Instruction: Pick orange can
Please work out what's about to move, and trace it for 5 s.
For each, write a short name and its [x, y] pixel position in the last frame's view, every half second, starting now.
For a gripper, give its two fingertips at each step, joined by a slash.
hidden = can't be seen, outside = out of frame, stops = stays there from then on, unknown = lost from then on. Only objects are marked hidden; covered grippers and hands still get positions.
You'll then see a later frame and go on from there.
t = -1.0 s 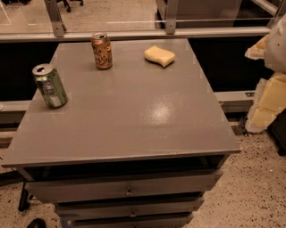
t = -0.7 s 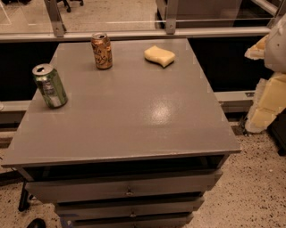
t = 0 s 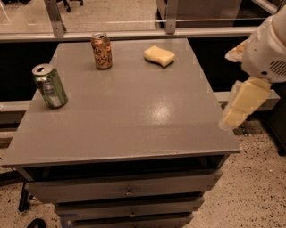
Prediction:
robot gripper: [224, 126]/[227, 57] [175, 118]/[192, 60] [132, 108]/[164, 59] [131, 104]/[163, 56] [125, 97]/[157, 52] [115, 87]/[150, 49] [103, 79]/[139, 46] [93, 73]/[128, 44] [90, 70]/[123, 43] [89, 64]/[116, 43] [92, 58]/[111, 44]

